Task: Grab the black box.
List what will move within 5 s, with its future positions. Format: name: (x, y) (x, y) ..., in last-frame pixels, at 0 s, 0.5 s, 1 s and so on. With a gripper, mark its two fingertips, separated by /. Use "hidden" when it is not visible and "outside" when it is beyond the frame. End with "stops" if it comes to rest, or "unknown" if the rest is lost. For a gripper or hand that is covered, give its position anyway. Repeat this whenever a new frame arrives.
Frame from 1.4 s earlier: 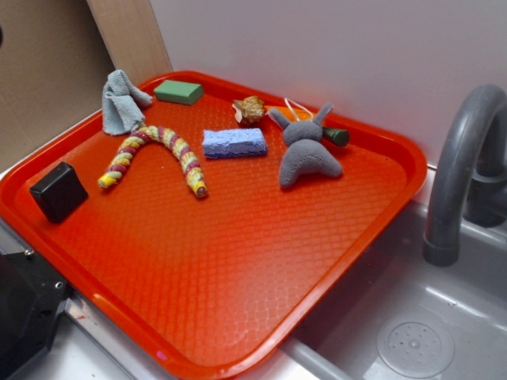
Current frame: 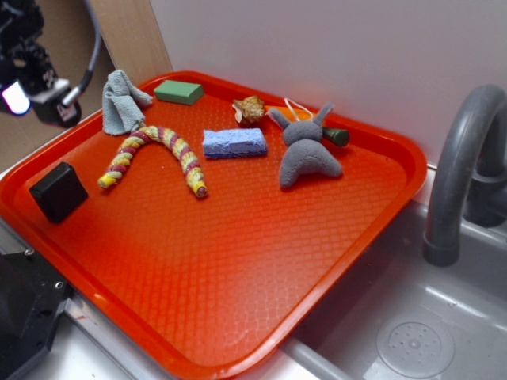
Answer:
black box: (59, 192) (59, 192) (60, 192) (63, 190) (64, 190) (63, 190) (63, 191) (63, 191) (64, 192) (64, 191) (17, 159)
multicolored twisted rope: (154, 150) (155, 150) (156, 150) (159, 149) (158, 153) (150, 164) (146, 171) (146, 171) (147, 170) (151, 166) (152, 163)
robot's right gripper: (25, 110)/(65, 120) (31, 141)/(68, 160) (58, 172)/(90, 194) (84, 179)/(108, 197) (90, 160)/(103, 171) (36, 92)/(59, 108) (41, 112)/(68, 133) (53, 155)/(77, 179) (58, 174)/(81, 200) (84, 176)/(99, 196) (39, 133)/(54, 151)

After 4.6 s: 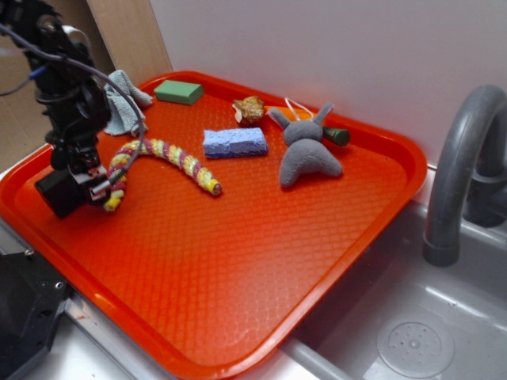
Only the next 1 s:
black box: (63, 188) (20, 140) (35, 45)
robot's right gripper: (80, 172)/(95, 190) (33, 120)/(48, 137) (64, 22)/(83, 38)

